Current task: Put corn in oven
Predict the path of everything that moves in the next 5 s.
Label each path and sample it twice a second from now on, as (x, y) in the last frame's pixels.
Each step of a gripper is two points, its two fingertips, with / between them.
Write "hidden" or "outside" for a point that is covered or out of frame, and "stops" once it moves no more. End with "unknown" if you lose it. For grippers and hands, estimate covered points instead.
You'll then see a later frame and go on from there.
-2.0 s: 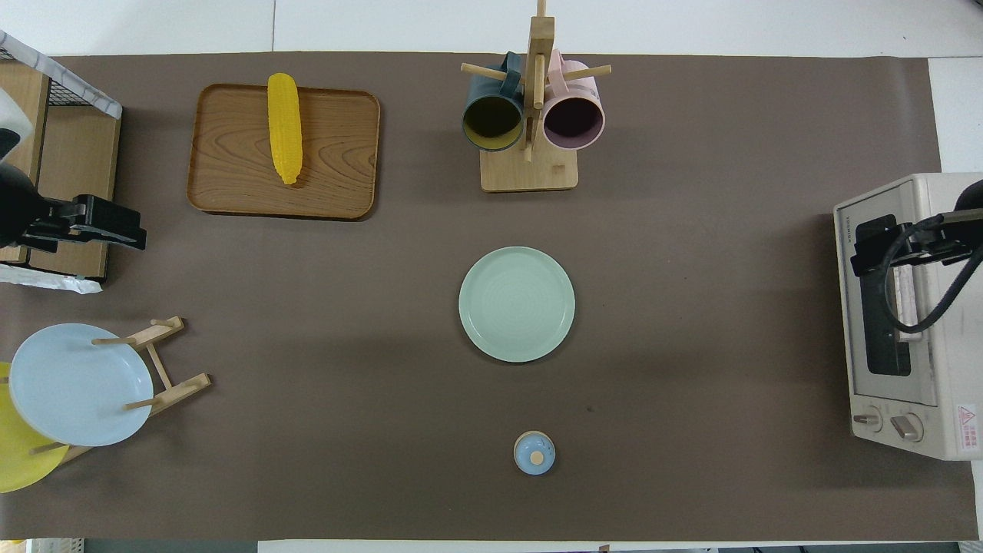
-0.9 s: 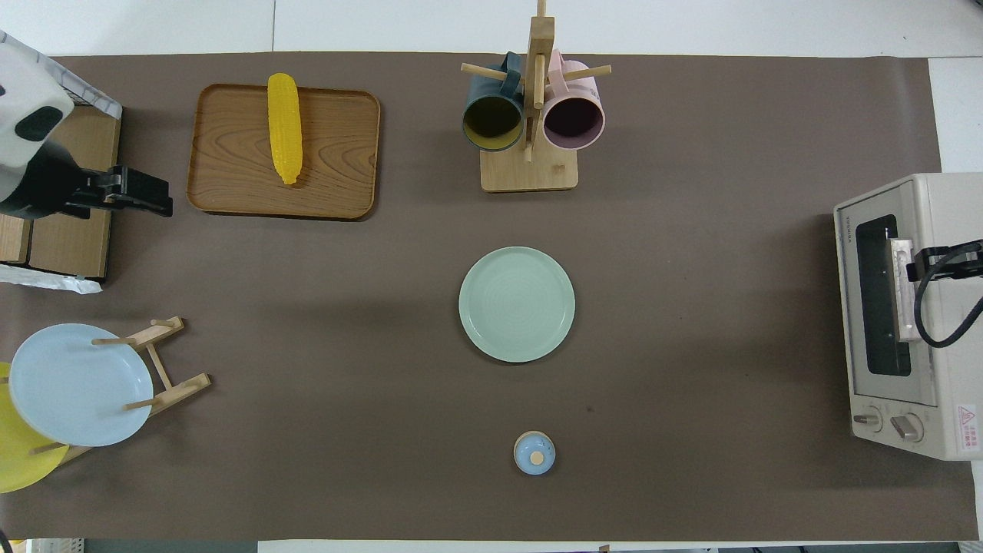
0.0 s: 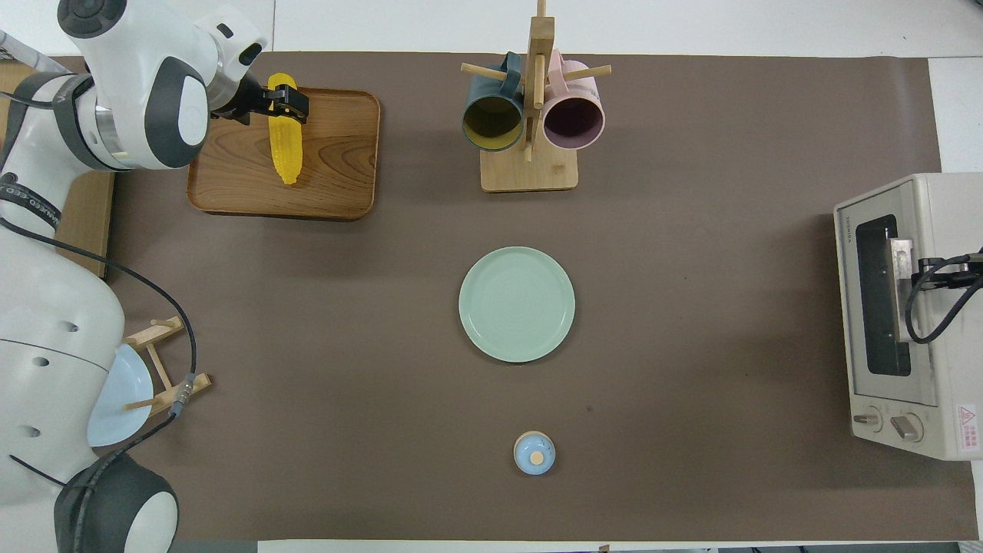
yellow corn cob: (286, 128) (286, 128) (285, 128) (289, 135) (402, 242) (492, 315) (518, 315) stops
toaster oven door with glass window: (885, 293) (885, 293) (877, 293) (834, 295) (814, 297) (804, 299) stops
robot's left gripper: (298, 114)/(245, 116) (309, 113)/(258, 112) (301, 114)/(263, 111) (294, 112)/(264, 112) (393, 202)/(358, 207) (518, 298)/(486, 301) (530, 296)/(499, 298) (456, 236)/(396, 251) (259, 206)/(187, 217) (156, 255)/(72, 267) (146, 252)/(61, 265)
robot's right gripper: (922, 284)/(921, 284) (915, 287)/(914, 287) (899, 287)/(898, 287) (809, 283)/(808, 284) (762, 278)/(761, 278) (751, 279)/(751, 279) (735, 277)/(734, 277) (700, 254)/(698, 254) (616, 226)/(604, 226) (459, 259)/(447, 258) (464, 278)/(440, 278)

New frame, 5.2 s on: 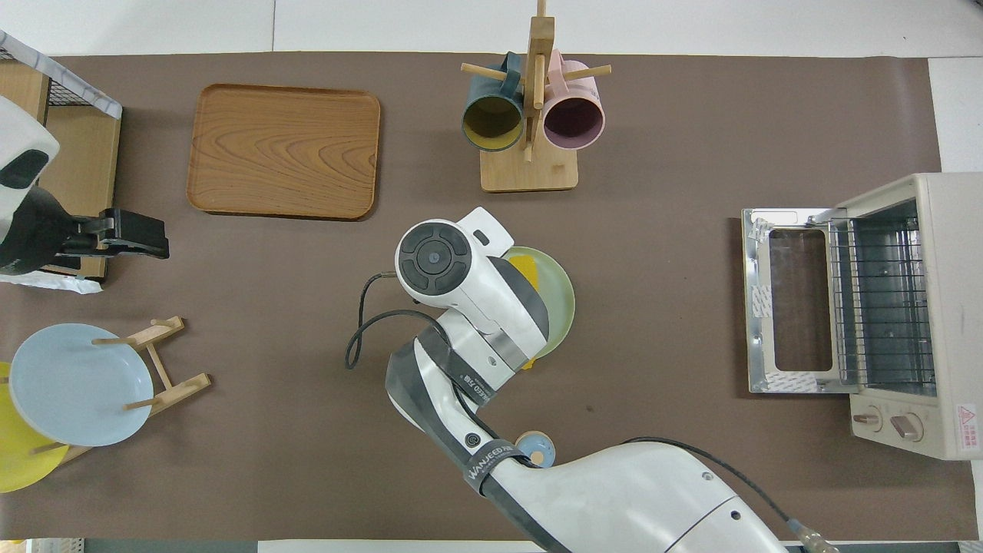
yellow corn cob: (522, 310) (525, 310) (578, 276) (705, 269) (836, 272) hidden hidden hidden hidden hidden (915, 315)
pale green plate: (518, 304) (519, 304) (563, 278) (694, 266) (834, 261) hidden hidden hidden hidden hidden (923, 292)
robot's left gripper: (157, 246)/(74, 258) (168, 245)/(86, 255) stops
robot's right gripper: (470, 284)/(445, 283) (477, 297)/(463, 297) (497, 284)/(495, 284) (598, 254)/(596, 254) (762, 258)/(760, 258) (789, 284)/(787, 285) (816, 297)/(813, 297) (820, 303)/(810, 304) (805, 290)/(783, 293) (733, 288)/(733, 288) (731, 299)/(730, 299)

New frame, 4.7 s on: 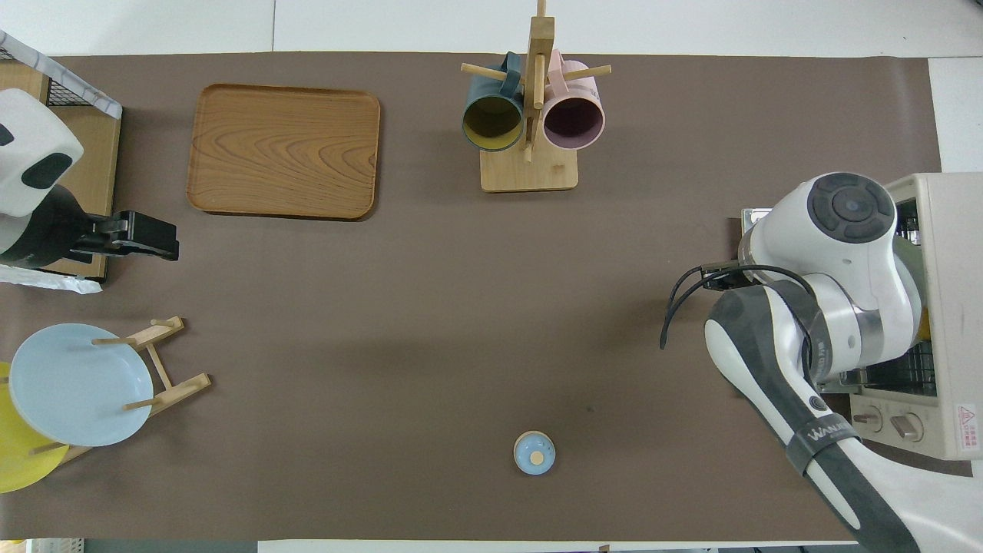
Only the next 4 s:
toaster oven door with glass window: (797, 301) (797, 301) (808, 298) (823, 296) (882, 294) stops
robot's right gripper: (727, 296)/(726, 296) (739, 299)/(739, 299) (757, 297)/(756, 297) (893, 285)/(892, 285) (947, 268)/(938, 270) (961, 272)/(915, 277) (971, 266)/(887, 278) (957, 263)/(873, 278) (954, 261)/(870, 277)

